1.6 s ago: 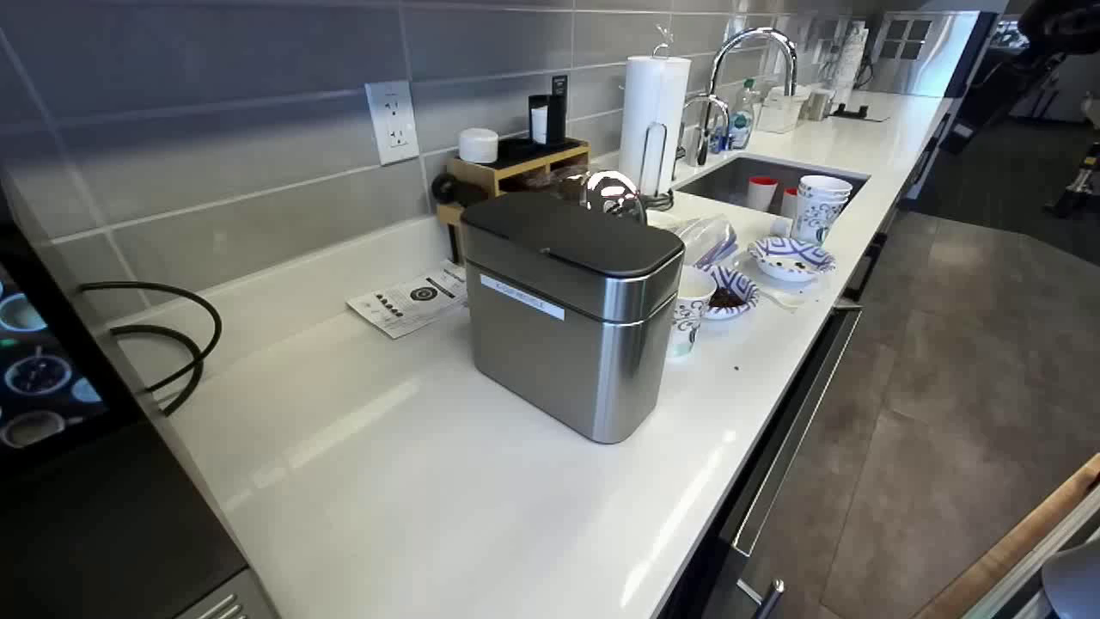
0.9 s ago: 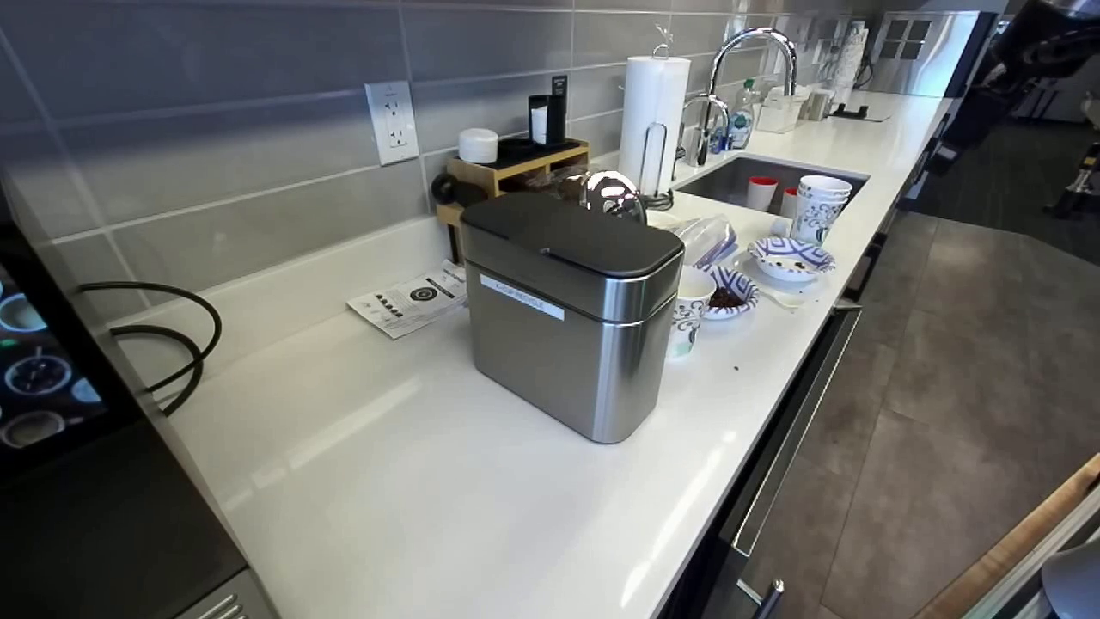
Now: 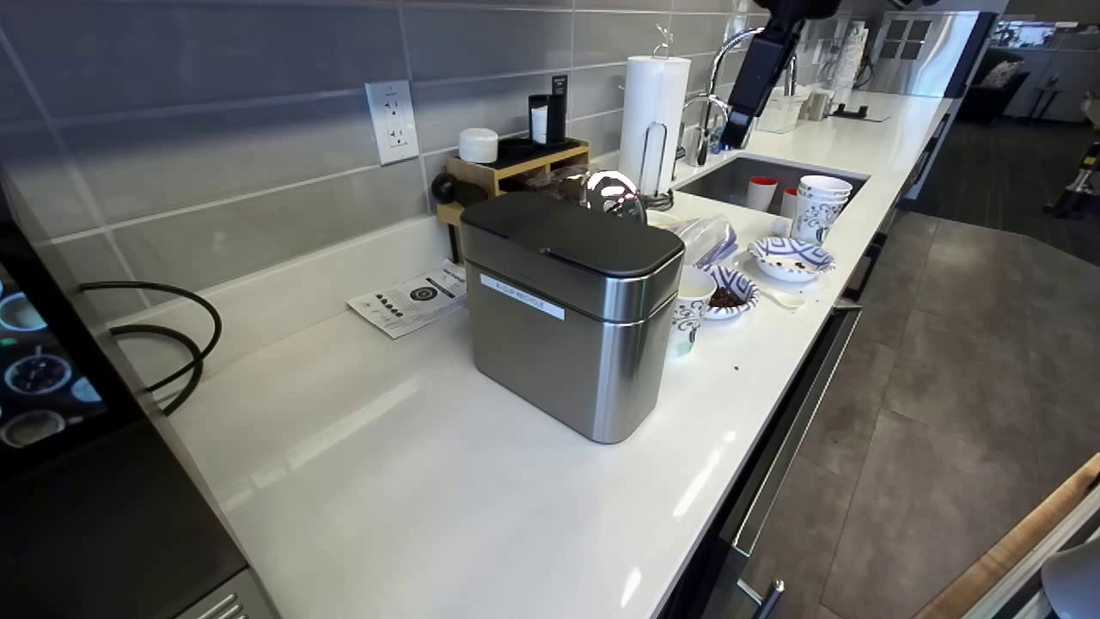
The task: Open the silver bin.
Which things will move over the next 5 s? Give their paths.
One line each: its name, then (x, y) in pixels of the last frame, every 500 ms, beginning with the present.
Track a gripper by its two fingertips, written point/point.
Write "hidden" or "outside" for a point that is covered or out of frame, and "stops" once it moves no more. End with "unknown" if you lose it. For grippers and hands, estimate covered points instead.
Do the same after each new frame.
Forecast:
gripper: (750, 114)/(732, 143) (739, 111)/(721, 141) (711, 92)/(684, 124) (675, 126)/(628, 158) (621, 147)/(571, 181) (633, 144)/(584, 185) (621, 145)/(562, 191) (595, 167)/(537, 214) (566, 174)/(508, 222) (555, 196)/(499, 246) (564, 198)/(509, 248)

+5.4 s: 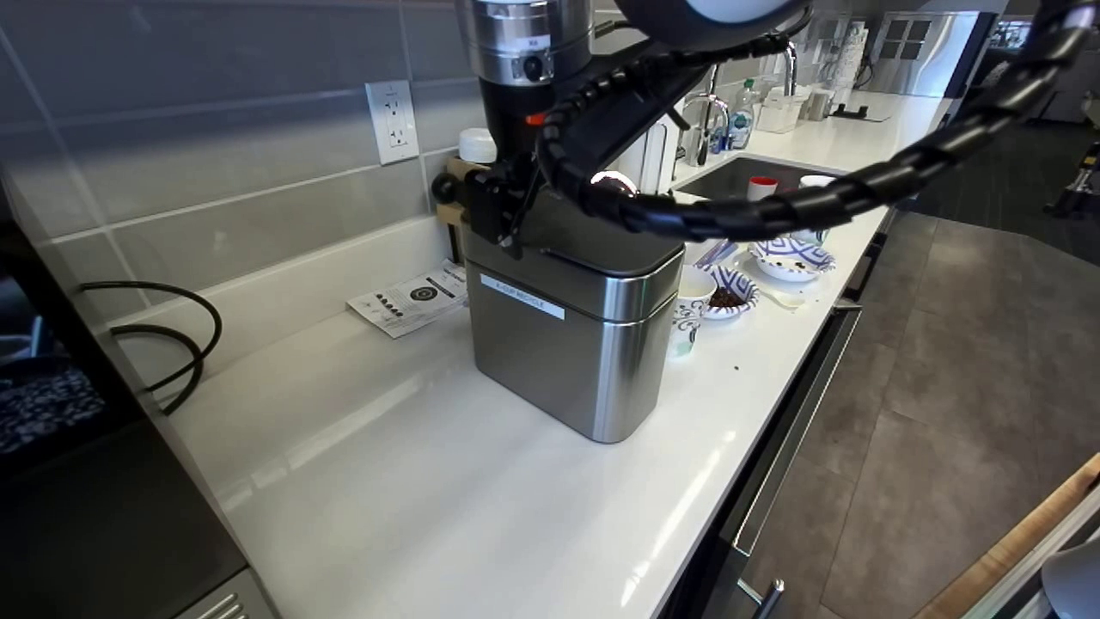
silver bin lid: (572, 232) (572, 232) (574, 221) (576, 210) (579, 198) (589, 185) (599, 172) (610, 165) (619, 164) stops
gripper: (568, 198)/(514, 248) (578, 197)/(526, 249) (583, 194)/(531, 246) (590, 179)/(537, 233) (598, 150)/(543, 202) (621, 102)/(564, 153) (658, 78)/(600, 128) (696, 72)/(637, 120) (731, 69)/(671, 117) (735, 70)/(673, 115) (710, 71)/(639, 90)

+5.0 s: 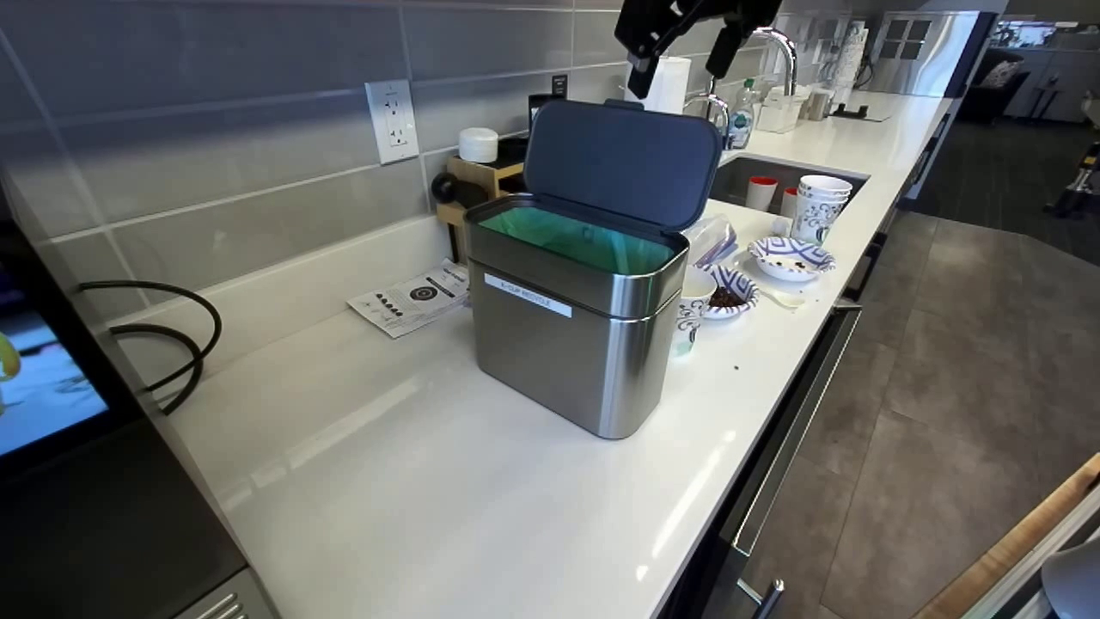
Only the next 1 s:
gripper: (710, 71)/(639, 90) (740, 52)/(663, 55) (807, 40)/(736, 56)

